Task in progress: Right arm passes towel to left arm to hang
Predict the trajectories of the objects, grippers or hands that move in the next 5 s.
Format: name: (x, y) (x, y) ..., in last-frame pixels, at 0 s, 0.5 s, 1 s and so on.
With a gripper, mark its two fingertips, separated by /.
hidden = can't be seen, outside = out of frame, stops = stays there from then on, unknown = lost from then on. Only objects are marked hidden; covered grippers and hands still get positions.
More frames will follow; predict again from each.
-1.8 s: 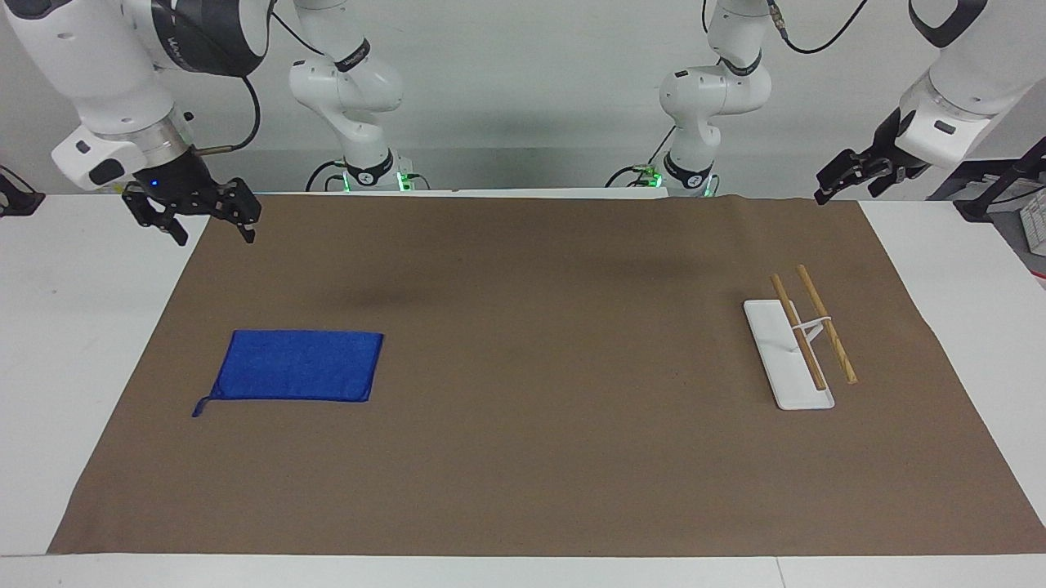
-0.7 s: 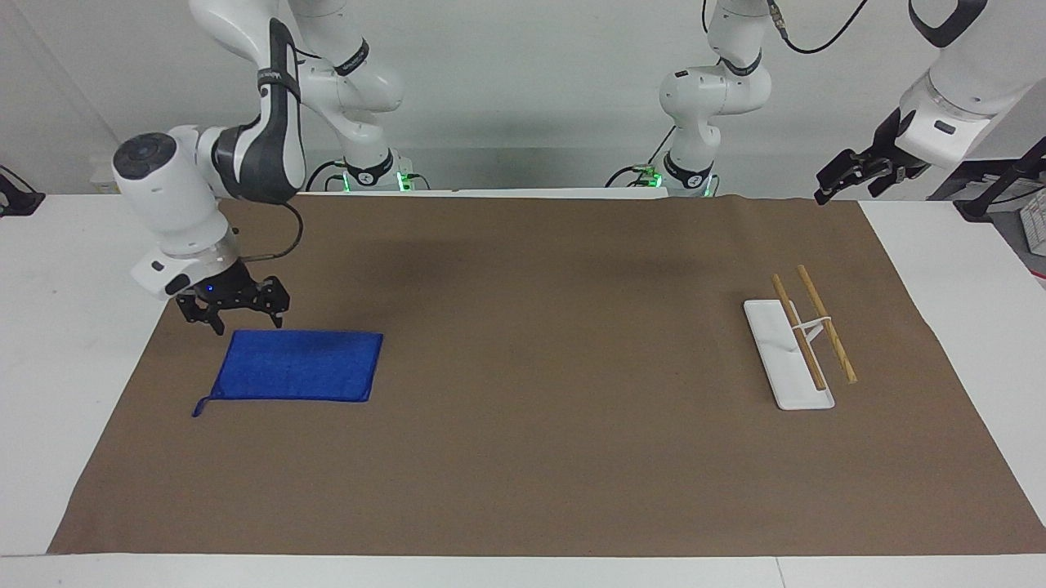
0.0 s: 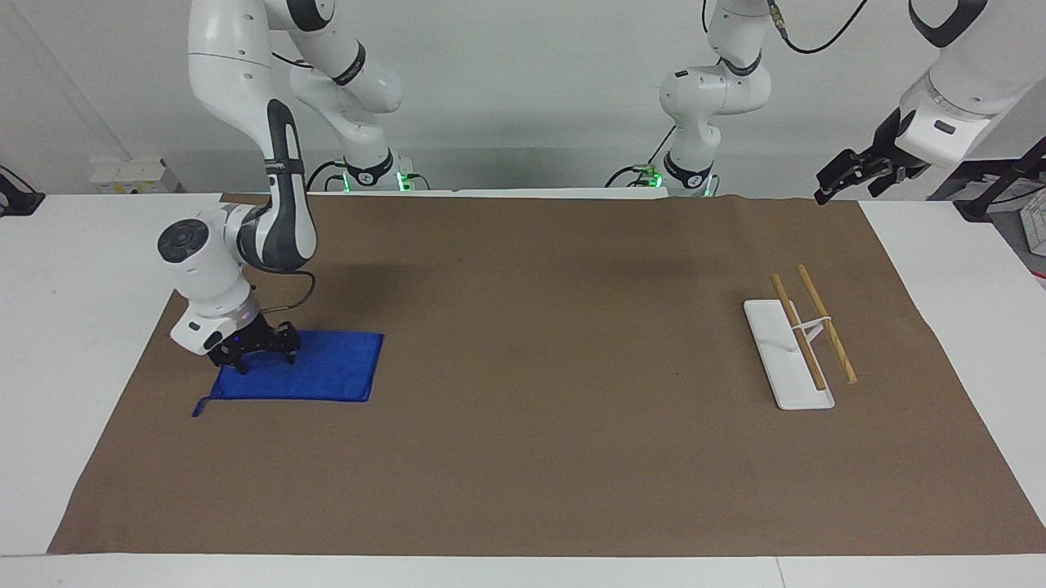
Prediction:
blue towel: (297, 366) (299, 366) (323, 360) (386, 336) (500, 307) (608, 279) (653, 264) (659, 254) (662, 255) (664, 256) (661, 279)
robot's left gripper: (823, 199)/(872, 191) (823, 199)/(872, 191) (823, 199)/(872, 191) (820, 199)/(870, 191) (791, 226)/(822, 204) (748, 256)/(743, 219) (721, 275)/(700, 235) (702, 285)/(680, 248) (690, 279)/(683, 267) stops
robot's right gripper: (245, 371)/(290, 362) (262, 371)/(279, 367) (288, 359)/(291, 358) (377, 314)/(380, 315) (505, 278)/(507, 279) (601, 264)/(603, 265) (637, 253)/(638, 254) (648, 242)/(650, 244) stops

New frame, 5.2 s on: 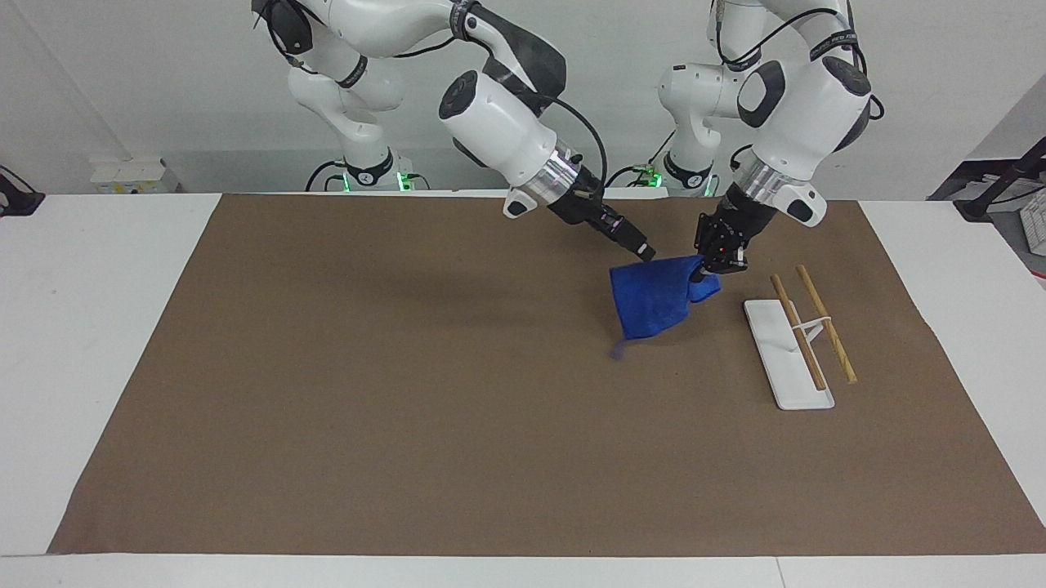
blue towel: (659, 296) (708, 302) (762, 309) (796, 312) (817, 317) (834, 323) (831, 325) (823, 325) (806, 331) stops
robot's left gripper: (693, 279)/(693, 278) (743, 293)/(743, 292) (784, 296)/(784, 296) (820, 300)/(819, 300) (855, 309)/(855, 308) (884, 311)/(884, 311) (885, 314)/(885, 313) (874, 310)/(875, 310) (880, 308)/(884, 305) (891, 293)/(919, 276) (856, 240)/(897, 227)
robot's right gripper: (632, 243)/(651, 256) (525, 297)/(564, 300) (334, 330)/(381, 329) (228, 279)/(283, 282) (212, 268)/(271, 271) stops

